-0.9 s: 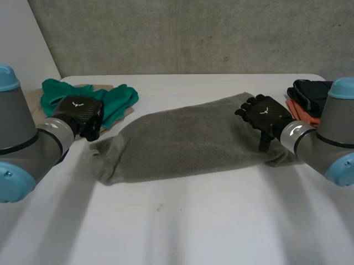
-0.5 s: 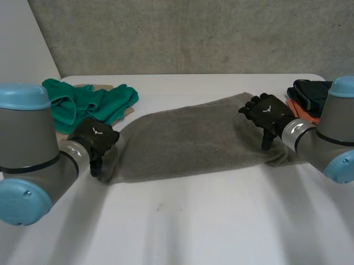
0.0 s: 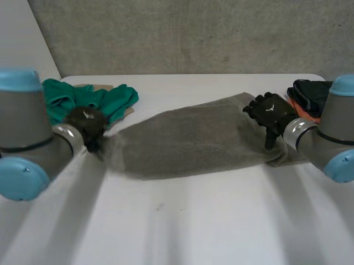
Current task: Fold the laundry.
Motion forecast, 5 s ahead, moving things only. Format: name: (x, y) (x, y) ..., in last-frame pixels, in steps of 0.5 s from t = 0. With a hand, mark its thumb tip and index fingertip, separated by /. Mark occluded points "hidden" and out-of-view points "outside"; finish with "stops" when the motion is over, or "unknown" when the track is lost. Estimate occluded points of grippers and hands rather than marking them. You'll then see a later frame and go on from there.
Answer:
grey towel: (199, 140) (167, 118) (158, 114) (184, 147) (182, 156) (180, 157) (180, 157) (185, 156) (180, 88) (182, 72) (191, 123)
left robot hand: (95, 151)/(103, 141) (91, 62)/(95, 44) (72, 60)/(75, 40) (90, 111)/(92, 98) (106, 135)/(114, 101) (117, 193)/(131, 165) (119, 181)/(130, 162) (104, 140)/(111, 131) outside outside (104, 131)/(109, 121)
right robot hand: (269, 147)/(244, 110) (264, 164)/(251, 141) (300, 121)/(291, 108) (281, 118)/(273, 108) (262, 122)/(253, 102) (262, 131)/(253, 110) (261, 134)/(252, 119) (275, 128)/(268, 115) outside outside (273, 147)/(263, 131)

